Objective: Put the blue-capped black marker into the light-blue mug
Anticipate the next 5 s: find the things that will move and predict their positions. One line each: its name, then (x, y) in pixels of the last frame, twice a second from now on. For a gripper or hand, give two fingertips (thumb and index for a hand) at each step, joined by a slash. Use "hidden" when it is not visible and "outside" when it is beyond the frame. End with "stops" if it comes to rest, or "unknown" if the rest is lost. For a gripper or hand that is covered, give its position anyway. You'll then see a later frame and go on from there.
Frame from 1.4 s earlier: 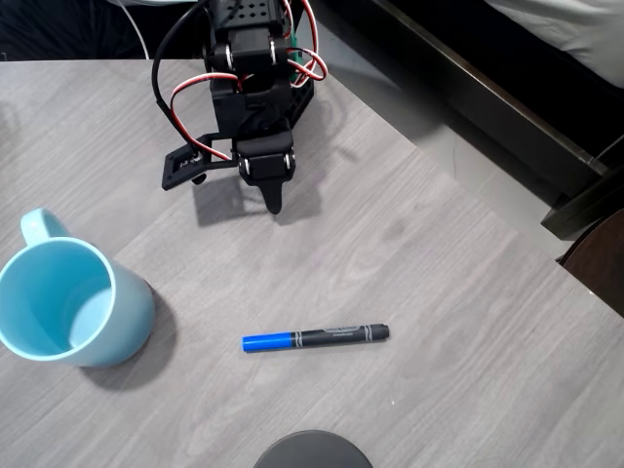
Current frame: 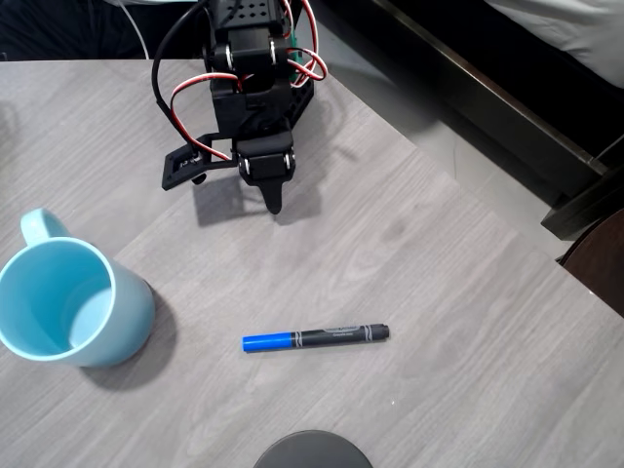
blue-capped black marker: (316, 337) (316, 337) (316, 337) (316, 337) (316, 337) (316, 337) (314, 329) (296, 325) (178, 299) (90, 345) (91, 380)
gripper: (274, 211)/(274, 211) (274, 211)/(274, 211) (237, 214)/(237, 214) (269, 246)/(269, 251) (306, 315)/(308, 343) (312, 316)/(315, 345) (312, 323)/(313, 332) (297, 322)/(297, 332) (192, 294)/(186, 303) (77, 339)/(62, 344) (90, 364)/(15, 384)

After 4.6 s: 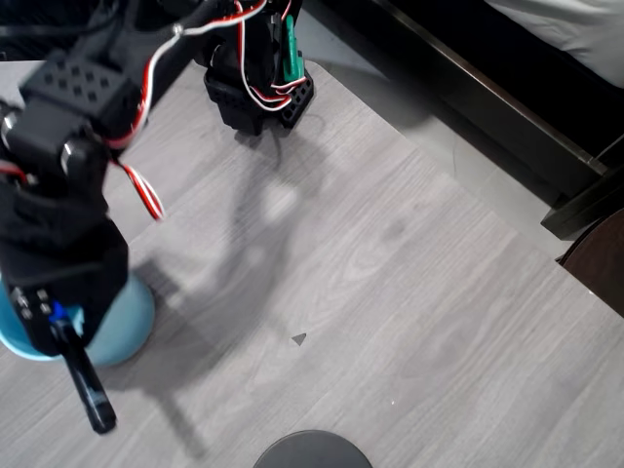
blue-capped black marker: (74, 358) (96, 385) (158, 466) (164, 466) (166, 461) (185, 432) (184, 387) (173, 340) (173, 330) (166, 336) (123, 366)
human hand: outside outside outside outside (189, 368)/(197, 389) (206, 384)/(209, 409) (229, 371)/(244, 410) (249, 343)/(281, 401) (232, 323)/(253, 380) (180, 255)/(206, 288) outside
gripper: (83, 353)/(68, 358) (88, 360)/outside (128, 369)/(125, 371) (167, 332)/(167, 332) (201, 306)/(201, 306) (194, 313)/(194, 313) (194, 328)/(191, 332) (180, 332)/(159, 365) (183, 329)/(176, 340) (181, 328)/(173, 338) (104, 347)/(89, 353)

